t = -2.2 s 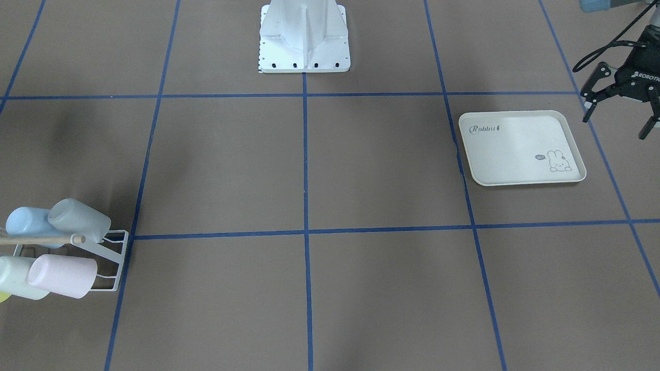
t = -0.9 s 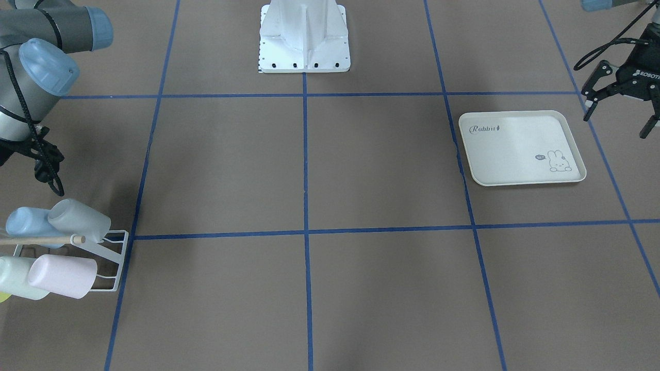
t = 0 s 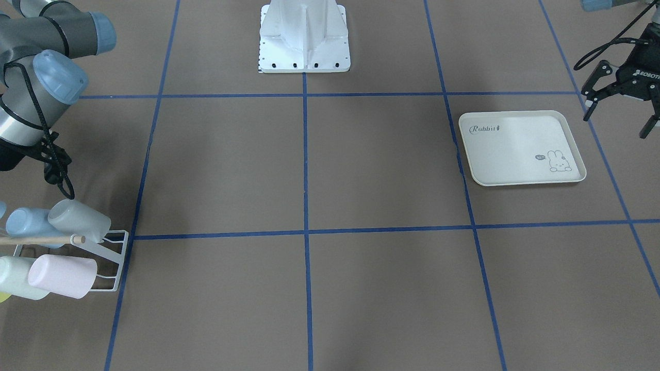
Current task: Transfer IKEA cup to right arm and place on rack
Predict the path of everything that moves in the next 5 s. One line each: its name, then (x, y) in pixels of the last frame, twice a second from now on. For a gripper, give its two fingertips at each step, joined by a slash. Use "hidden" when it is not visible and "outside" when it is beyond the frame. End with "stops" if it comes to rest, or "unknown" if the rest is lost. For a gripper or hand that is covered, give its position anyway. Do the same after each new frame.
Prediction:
light blue cup: (0, 210) (1, 213) (2, 215) (3, 218) (5, 222) (8, 225) (10, 219) stops
robot's left gripper: (639, 136)/(588, 120) (638, 137)/(587, 121) (638, 137)/(586, 122) (638, 138)/(586, 122) (638, 138)/(586, 122) (638, 137)/(586, 122) (635, 136)/(584, 120) (629, 134)/(579, 117) (629, 134)/(579, 117) (637, 141)/(590, 126) outside/(641, 123)

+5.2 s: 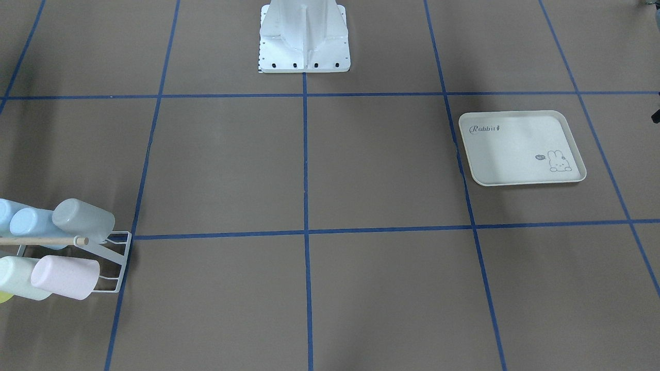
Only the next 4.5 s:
robot's left gripper: outside/(655, 121) outside outside outside outside outside stops

